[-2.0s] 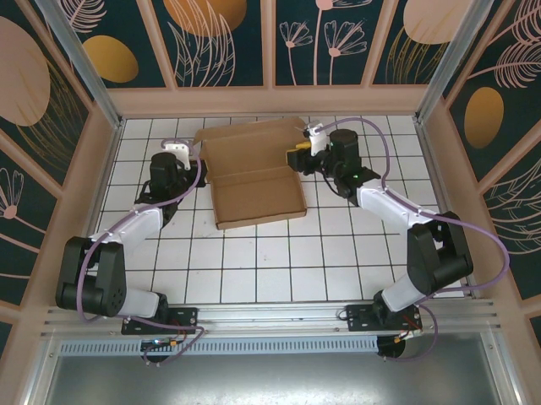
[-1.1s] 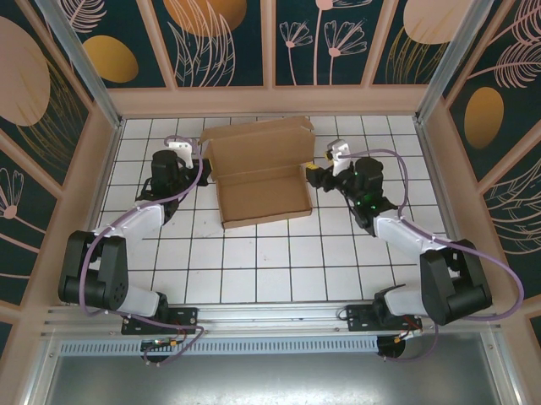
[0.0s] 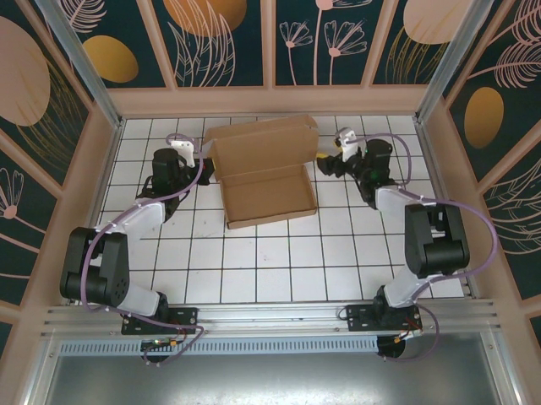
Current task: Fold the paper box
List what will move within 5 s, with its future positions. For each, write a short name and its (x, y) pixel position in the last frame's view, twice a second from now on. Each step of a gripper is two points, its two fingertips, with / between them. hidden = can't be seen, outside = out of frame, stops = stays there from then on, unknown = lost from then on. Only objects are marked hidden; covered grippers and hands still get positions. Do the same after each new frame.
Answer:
brown cardboard box: (264, 171) (265, 170) (265, 171) (262, 171) (261, 173) (263, 180) (260, 189) (259, 196) (259, 199) (259, 197) (263, 194)
robot's left gripper: (212, 160)/(212, 160) (213, 159)/(213, 159) (214, 158)/(214, 158) (219, 158)/(219, 158) (217, 159)/(217, 159) (219, 166)/(219, 166) (215, 175)/(215, 175) (213, 187)/(213, 187) (211, 189)/(211, 189) (212, 188)/(212, 188) (221, 182)/(221, 182)
robot's right gripper: (318, 154)/(333, 144) (309, 136)/(318, 126) (308, 144)/(309, 143) (306, 150)/(307, 149) (303, 146)/(305, 146) (308, 158)/(308, 159) (305, 167)/(307, 167) (301, 182)/(307, 183) (294, 195)/(313, 193) (298, 212)/(314, 205) (303, 199)/(314, 191)

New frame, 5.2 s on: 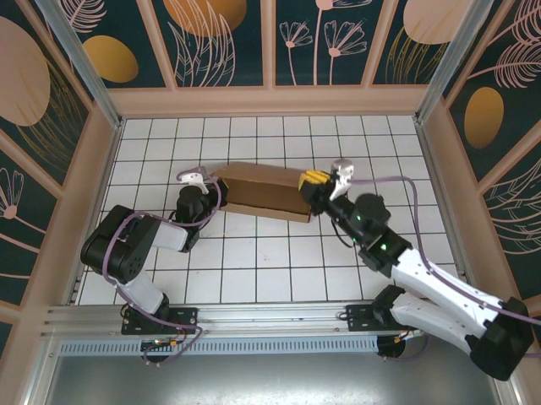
brown cardboard box: (265, 192) (266, 192) (266, 192) (266, 192) (267, 193) (270, 195) (272, 197) stops
robot's left gripper: (223, 181)/(223, 181) (214, 192)/(223, 188) (181, 190)/(188, 187) (205, 150)/(217, 144) (219, 174)/(227, 168) (227, 184)/(232, 179) (220, 183)/(231, 175) (225, 187)/(233, 182) (227, 185)/(233, 181) (227, 184)/(236, 179) (232, 190)/(237, 187)
robot's right gripper: (303, 175)/(308, 173) (298, 165)/(304, 165) (308, 156)/(317, 157) (319, 167)/(332, 174) (310, 179)/(324, 189) (310, 182)/(324, 190) (313, 182)/(329, 190) (311, 187)/(324, 192) (323, 185)/(336, 192) (318, 195)/(330, 202) (315, 197)/(327, 204)

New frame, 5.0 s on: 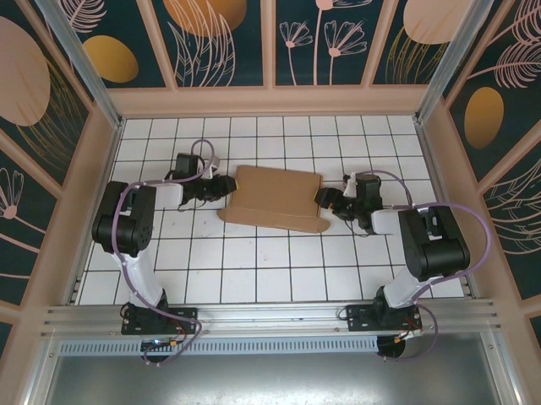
brown cardboard box: (275, 199) (272, 198) (271, 197) (270, 196) (270, 195) (269, 194) (268, 192) (270, 192) (271, 190) stops
robot's left gripper: (232, 190)/(237, 187) (231, 189)/(234, 187) (229, 188)/(233, 186) (229, 187)/(232, 185) (228, 186)/(232, 184) (227, 186)/(229, 184) (226, 186)/(228, 185) (219, 185)/(225, 180) (238, 170)/(253, 177) (248, 195)/(259, 210) (251, 189)/(261, 208)
robot's right gripper: (315, 197)/(326, 204) (313, 183)/(329, 186) (276, 209)/(289, 188) (272, 213)/(277, 199) (280, 178)/(294, 165) (311, 177)/(329, 182) (301, 185)/(312, 196) (298, 183)/(303, 191) (304, 187)/(307, 196) stops

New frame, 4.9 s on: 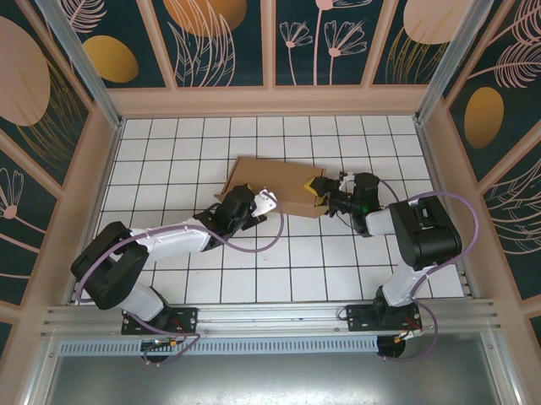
brown cardboard box: (273, 186) (273, 186) (270, 182) (264, 180) (273, 184) (276, 207) (273, 228) (272, 223) stops
robot's left gripper: (250, 190)/(261, 208) (254, 188)/(260, 209) (255, 180)/(258, 194) (253, 179)/(256, 191) (258, 174)/(261, 188) (268, 205)/(270, 222) (268, 217)/(269, 236) (268, 212)/(270, 233) (267, 200)/(270, 231) (251, 176)/(268, 207) (206, 179)/(236, 181)
robot's right gripper: (306, 185)/(307, 195) (306, 184)/(307, 194) (303, 182)/(303, 192) (304, 177)/(302, 195) (334, 174)/(342, 189) (345, 168)/(361, 178) (326, 182)/(344, 189) (318, 193)/(338, 198) (313, 199)/(331, 202) (320, 201)/(338, 207) (319, 200)/(336, 206)

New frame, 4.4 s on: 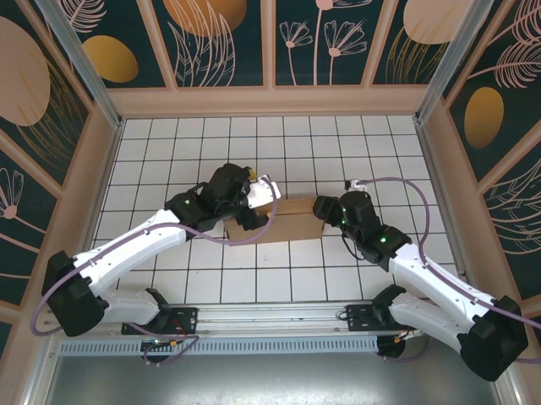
brown cardboard box: (274, 221) (270, 222) (266, 223) (262, 224) (262, 216) (265, 194) (268, 181) stops
robot's left gripper: (256, 179)/(269, 211) (207, 170)/(238, 176) (202, 211)/(229, 203) (210, 216)/(227, 205) (208, 206)/(218, 196) (212, 183)/(223, 172) (219, 169)/(228, 159) (218, 174)/(228, 159) (210, 171)/(222, 155) (188, 163)/(211, 150) (196, 127)/(228, 138)
robot's right gripper: (320, 201)/(337, 206) (319, 200)/(336, 207) (317, 201)/(333, 207) (305, 207)/(316, 213) (304, 205)/(312, 212) (310, 170)/(317, 179) (311, 160)/(319, 169) (306, 160)/(318, 170) (312, 153)/(327, 166) (334, 145)/(350, 154) (323, 134)/(344, 122)

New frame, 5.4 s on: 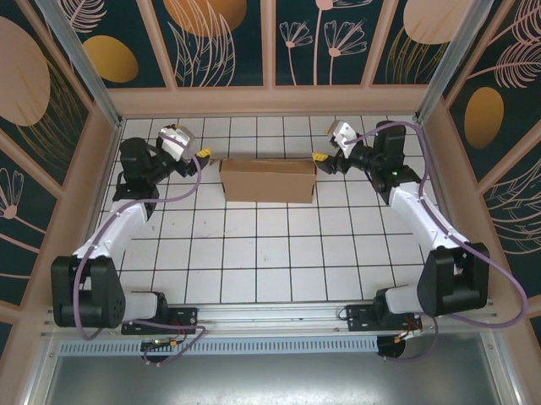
brown cardboard box: (269, 181) (269, 181) (269, 181) (269, 181) (269, 181) (270, 181) (270, 180) (270, 177) (269, 175) (267, 170) (265, 166)
robot's left gripper: (188, 130)/(208, 148) (207, 148)/(215, 163) (213, 159)/(218, 168) (215, 159)/(217, 162) (217, 161)/(217, 161) (217, 160)/(217, 160) (219, 161)/(219, 161) (221, 159)/(221, 159) (221, 155)/(221, 155) (220, 153)/(220, 153) (217, 142)/(217, 142)
robot's right gripper: (313, 154)/(325, 134) (324, 161)/(332, 146) (326, 158)/(333, 146) (319, 160)/(325, 149) (321, 163)/(328, 151) (322, 169)/(328, 157) (321, 167)/(322, 165) (320, 162)/(320, 161) (316, 159)/(316, 159) (315, 157)/(316, 157) (313, 153)/(313, 153)

